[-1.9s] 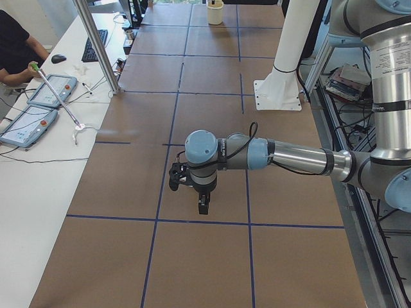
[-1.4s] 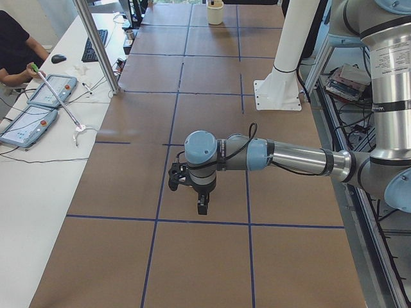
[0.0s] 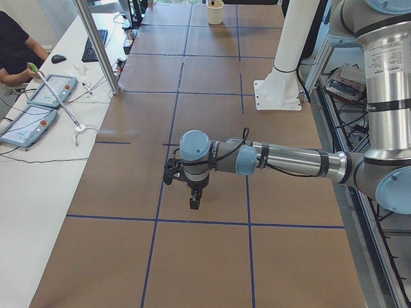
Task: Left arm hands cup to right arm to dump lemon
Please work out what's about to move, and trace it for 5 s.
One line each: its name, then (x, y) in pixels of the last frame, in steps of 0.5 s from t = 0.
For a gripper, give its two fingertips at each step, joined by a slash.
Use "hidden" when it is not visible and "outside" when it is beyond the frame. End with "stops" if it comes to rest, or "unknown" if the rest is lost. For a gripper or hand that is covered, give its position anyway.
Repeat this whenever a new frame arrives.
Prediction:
white cup with handle: hidden hidden (190, 172) (184, 160) (177, 148) (173, 132) (175, 106) (182, 93) (189, 80) (196, 74) (202, 70)
robot's left gripper: (197, 206)/(201, 184) (185, 193)/(188, 173) (189, 189)/(191, 171) (191, 190)/(193, 175) (188, 173)/(188, 172) (179, 139)/(179, 139) (180, 106)/(180, 106) (185, 88)/(184, 87) (193, 81)/(193, 80) (205, 73)/(205, 73) (210, 69)/(210, 68)
robot's right gripper: (214, 6)/(213, 1) (213, 9)/(212, 4) (214, 10)/(212, 6) (214, 11)/(212, 7) (214, 17)/(211, 13) (206, 32)/(202, 28) (205, 52)/(200, 47) (217, 63)/(211, 58) (220, 67)/(214, 59) (217, 67)/(211, 59) (216, 70)/(211, 61)

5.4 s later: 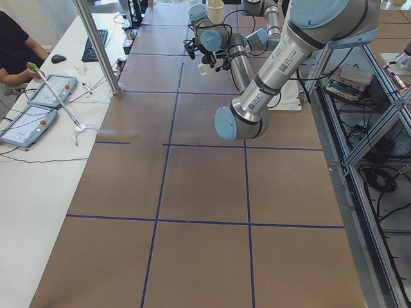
white cup with handle: (207, 67) (209, 67) (211, 66) (212, 65) hidden hidden hidden hidden hidden hidden (217, 3)
robot's left gripper: (213, 68)/(212, 67) (215, 67)/(214, 66) (217, 66)/(216, 65) (218, 65)/(217, 63) (222, 61)/(217, 51) (219, 60)/(212, 48) (216, 63)/(210, 50) stops
robot's right gripper: (216, 71)/(211, 62) (216, 72)/(211, 62) (216, 72)/(211, 63) (215, 73)/(210, 64) (217, 73)/(212, 64) (216, 53)/(211, 48) (215, 25)/(212, 25) (215, 14)/(212, 18) (215, 8)/(213, 13) (216, 2)/(214, 7) outside/(215, 7)

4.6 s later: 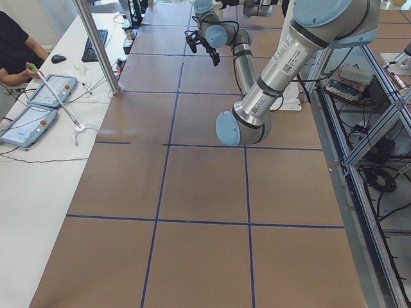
robot's right gripper: (216, 1)/(214, 7) outside/(215, 7) outside/(215, 6) outside/(216, 6) outside/(216, 5) outside/(216, 1) outside outside outside/(216, 5) (216, 3)/(217, 14) (216, 25)/(215, 32)

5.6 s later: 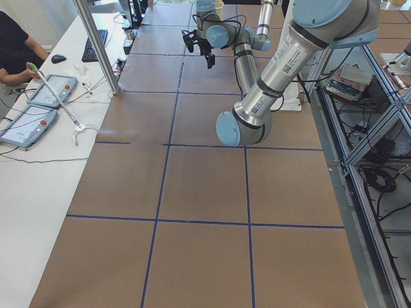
white cup with handle: hidden hidden (192, 57) (193, 60) (195, 62) (194, 61) (193, 59) (192, 61) (194, 68) (195, 76) (196, 89)
robot's left gripper: (210, 68)/(203, 56) (208, 67)/(201, 55) (203, 63)/(197, 52) (199, 60)/(193, 50) (199, 63)/(193, 54) (199, 64)/(193, 56) (198, 62)/(196, 59) (198, 59)/(198, 58) (199, 54)/(199, 54) (198, 63)/(198, 62) (199, 95)/(199, 94)
robot's right gripper: (202, 49)/(202, 49) (192, 62)/(193, 57) (192, 70)/(193, 62) (197, 73)/(197, 65) (196, 72)/(196, 64) (192, 69)/(193, 61) (191, 69)/(192, 60) (193, 71)/(194, 61) (198, 76)/(199, 66) (193, 70)/(192, 61) (185, 56)/(184, 49)

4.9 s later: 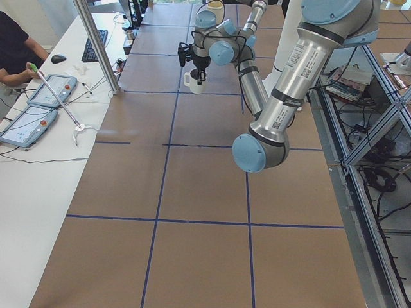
white cup with handle: (196, 81) (197, 113) (197, 145) (196, 165) (193, 174) (192, 176) (192, 176) hidden hidden hidden (192, 176)
robot's left gripper: (199, 86)/(199, 85) (196, 121)/(196, 120) (198, 153)/(198, 152) (196, 170)/(196, 169) (195, 177)/(194, 176) (195, 180)/(191, 165) (186, 183)/(186, 163) (188, 198)/(191, 177) (195, 207)/(197, 184) (200, 212)/(204, 189) (206, 211)/(210, 188)
robot's right gripper: (187, 60)/(186, 53) (182, 34)/(181, 28) (188, 11)/(187, 6) (192, 6)/(191, 1) (192, 6)/(191, 0) (192, 2)/outside outside outside (216, 1)/outside stops

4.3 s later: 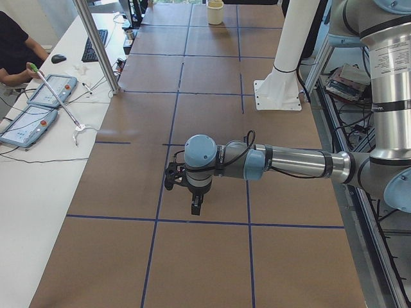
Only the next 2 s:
robot's left gripper: (197, 210)/(201, 187) (205, 211)/(209, 189) (208, 212)/(211, 189) (208, 208)/(212, 185) (210, 204)/(213, 182)

